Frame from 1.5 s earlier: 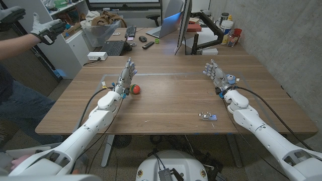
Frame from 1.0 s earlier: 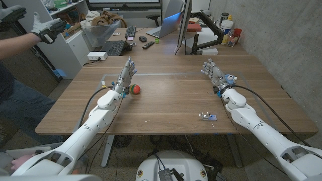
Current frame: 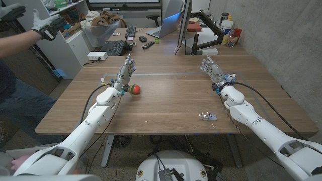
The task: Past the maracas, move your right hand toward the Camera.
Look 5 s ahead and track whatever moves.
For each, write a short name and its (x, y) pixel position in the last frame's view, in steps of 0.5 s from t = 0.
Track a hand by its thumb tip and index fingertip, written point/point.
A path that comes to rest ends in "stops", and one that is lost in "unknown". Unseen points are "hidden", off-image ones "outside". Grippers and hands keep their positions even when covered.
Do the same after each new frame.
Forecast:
right robot hand: (208, 56)/(203, 60) (207, 54)/(202, 58) (206, 52)/(201, 56) (205, 51)/(201, 55) (206, 50)/(201, 53) (206, 49)/(202, 52) (207, 48)/(203, 51) (208, 48)/(204, 51) stops
gloved human hand on the right: (35, 9)/(59, 15) (34, 8)/(58, 13) (33, 6)/(57, 11) (32, 5)/(57, 9) stops

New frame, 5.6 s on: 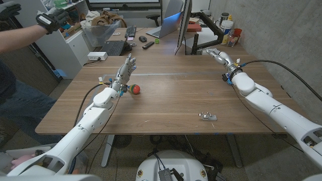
right robot hand: (206, 50)/(207, 50) (207, 51)/(208, 50) (207, 52)/(209, 50) (208, 53)/(210, 50) (209, 54)/(211, 50) (209, 54)/(212, 50) (211, 55)/(214, 50) (212, 56)/(217, 51) (213, 57)/(218, 53) (214, 59)/(219, 55) (215, 60)/(220, 56)
gloved human hand on the right: (39, 11)/(56, 8) (45, 12)/(60, 9) (50, 14)/(64, 10) (53, 14)/(67, 11) (57, 15)/(69, 11) (63, 15)/(71, 11) (69, 17)/(74, 12) (73, 18)/(77, 14) (77, 20)/(79, 16) (79, 24)/(81, 20) (82, 26)/(83, 22)

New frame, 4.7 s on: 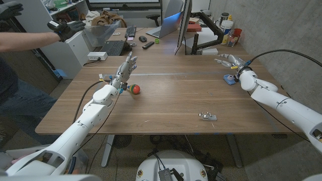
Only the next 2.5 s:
right robot hand: (214, 59)/(219, 55) (215, 61)/(220, 57) (217, 62)/(221, 59) (217, 64)/(222, 61) stops
gloved human hand on the right: (80, 25)/(82, 21) (83, 27)/(83, 23) (86, 29)/(85, 24) (88, 31)/(86, 26) (89, 33)/(88, 28) (90, 35)/(89, 29)

